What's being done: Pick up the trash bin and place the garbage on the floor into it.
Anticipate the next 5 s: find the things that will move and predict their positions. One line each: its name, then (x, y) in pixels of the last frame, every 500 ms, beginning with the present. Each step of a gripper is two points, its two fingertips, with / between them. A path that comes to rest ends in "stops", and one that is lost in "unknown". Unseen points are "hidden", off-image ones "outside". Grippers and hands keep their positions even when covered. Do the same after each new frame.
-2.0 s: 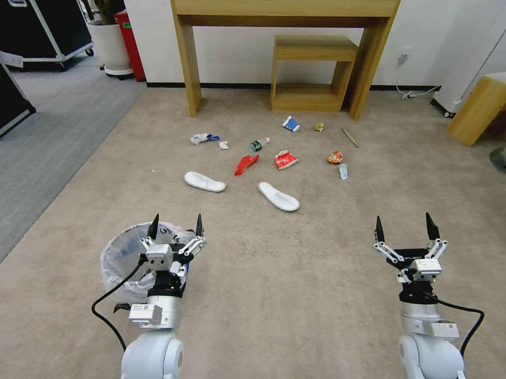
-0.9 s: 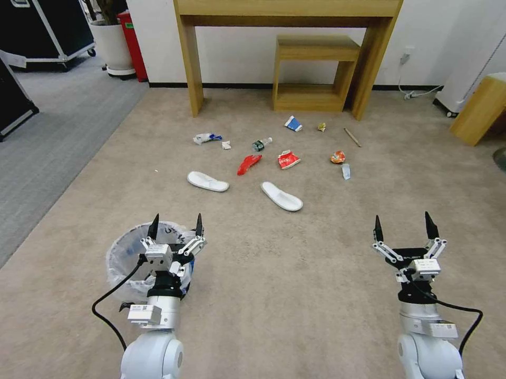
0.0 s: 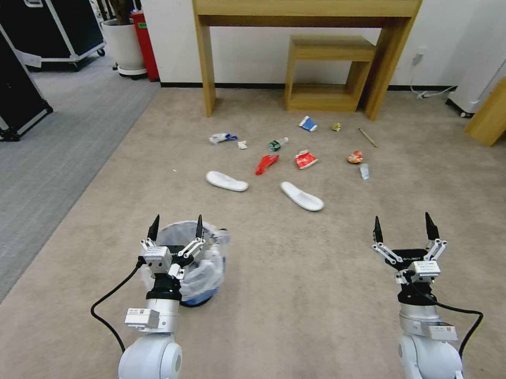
trash bin with white plastic liner: (185, 264) (213, 264) (228, 268) (234, 275) (240, 291) (240, 334) (239, 331) (239, 330) (239, 328) (240, 316) (240, 302)
robot's left gripper: (162, 219)/(202, 219) (162, 219)/(203, 218) (160, 219)/(201, 219) (160, 220)/(201, 219) (161, 220)/(202, 220) (166, 223)/(206, 223) (170, 228)/(210, 228) (165, 231)/(206, 231) (163, 231)/(205, 232) stops

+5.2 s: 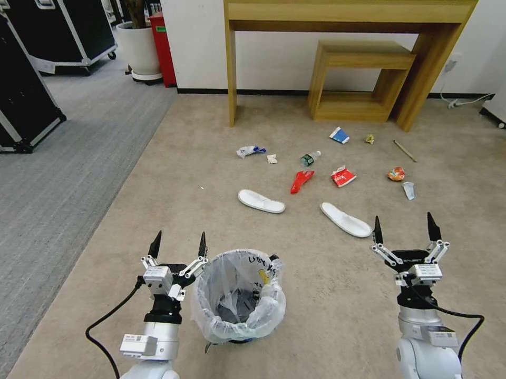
robot's left gripper: (164, 235)/(206, 236) (189, 244)/(230, 250) (179, 274)/(218, 281) (171, 261)/(208, 265) (185, 258)/(220, 262) (188, 276)/(221, 280) (196, 275)/(228, 277) (199, 284)/(230, 288) (205, 274)/(236, 278) (201, 282)/(231, 287) (202, 287)/(222, 291)
robot's right gripper: (429, 215)/(377, 219) (436, 214)/(383, 218) (444, 220)/(389, 223) (451, 219)/(394, 221) (468, 223)/(408, 224) (473, 230)/(412, 230) (479, 232)/(417, 232) (482, 234)/(420, 233) (496, 235)/(430, 233) (495, 239)/(430, 237) (505, 237)/(439, 234)

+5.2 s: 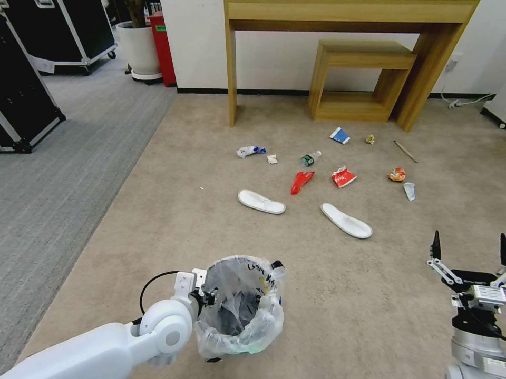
trash bin with white plastic liner: (239, 306) (236, 302) (233, 297) (229, 292) (219, 274) (212, 279) (218, 272) (223, 268) (222, 266) (222, 265) (219, 271)
robot's left gripper: (202, 289)/(216, 292) (202, 292)/(202, 292) (199, 292)/(199, 292) (191, 278)/(191, 278) (177, 271)/(177, 271) (176, 268)/(176, 268) (182, 261)/(182, 261) (186, 259)/(187, 259) (187, 260)/(187, 260) (185, 260)/(185, 260) (182, 264)/(182, 264)
robot's right gripper: (503, 237)/(437, 234) (502, 236)/(436, 233) (502, 238)/(437, 234) (496, 238)/(432, 234) (490, 238)/(426, 235) (479, 238)/(418, 234) (478, 238)/(417, 235) (469, 237)/(411, 235) (457, 237)/(400, 236) (454, 236)/(398, 236) (455, 234)/(398, 234)

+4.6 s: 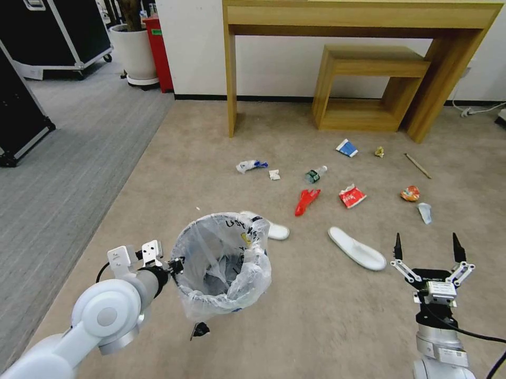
trash bin with white plastic liner: (221, 265) (219, 272) (221, 276) (223, 278) (227, 281) (229, 281) (224, 277) (225, 279) (217, 278) (206, 276) (203, 277)
robot's left gripper: (184, 260)/(184, 260) (182, 265)/(182, 265) (183, 268)/(184, 268) (175, 270)/(175, 270) (191, 274)/(191, 274) (191, 274)/(191, 274) (187, 267)/(187, 267) (189, 269)/(189, 269) (180, 269)/(181, 268) (167, 266)/(167, 266) (165, 267)/(165, 267)
robot's right gripper: (454, 236)/(398, 236) (456, 234)/(399, 234) (457, 233)/(400, 233) (453, 233)/(397, 233) (450, 231)/(394, 232) (452, 233)/(396, 234) (448, 233)/(393, 235) (444, 234)/(389, 235) (443, 234)/(390, 235) (442, 231)/(389, 233) (435, 229)/(383, 232)

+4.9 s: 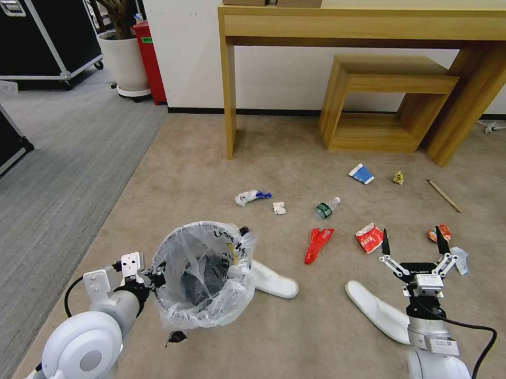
trash bin with white plastic liner: (204, 276) (198, 285) (197, 290) (198, 294) (200, 293) (202, 293) (204, 292) (206, 292) (201, 289) (196, 286) (191, 283)
robot's left gripper: (165, 266)/(165, 266) (159, 276)/(159, 276) (153, 280)/(153, 280) (161, 282)/(161, 282) (162, 283)/(162, 283) (163, 281)/(163, 281) (164, 281)/(165, 280) (165, 281)/(165, 281) (164, 282)/(164, 282) (158, 278)/(158, 278) (152, 275)/(152, 275)
robot's right gripper: (437, 229)/(384, 232) (433, 229)/(381, 233) (433, 226)/(381, 231) (446, 229)/(393, 233) (438, 231)/(386, 235) (435, 232)/(383, 236) (432, 232)/(381, 236) (431, 232)/(381, 236) (434, 231)/(382, 235) (448, 228)/(393, 231) (453, 217)/(399, 221)

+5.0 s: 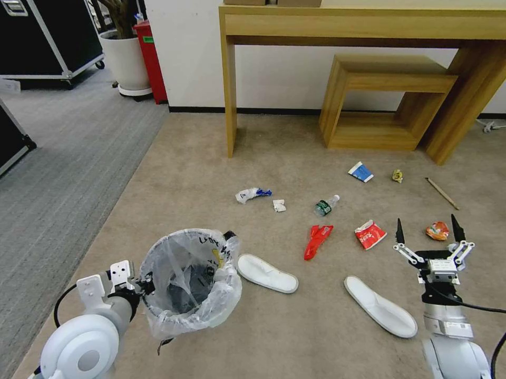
trash bin with white plastic liner: (191, 283) (187, 280) (183, 277) (190, 280) (191, 279) (192, 285) (192, 288) (188, 285) (181, 281) (175, 281) (171, 282)
robot's left gripper: (152, 275)/(152, 275) (147, 273)/(147, 273) (145, 269)/(145, 269) (151, 271)/(151, 271) (152, 270)/(152, 270) (152, 275)/(153, 275) (152, 279)/(153, 279) (149, 278)/(149, 278) (139, 269)/(139, 269) (136, 273)/(136, 273) (130, 276)/(130, 276)
robot's right gripper: (453, 217)/(399, 221) (452, 209)/(400, 214) (425, 196)/(382, 206) (407, 195)/(370, 206) (418, 199)/(377, 211) (407, 203)/(367, 215) (402, 206)/(362, 220) (393, 209)/(354, 223) (376, 205)/(340, 219) (317, 207)/(293, 227) (281, 222)/(264, 245)

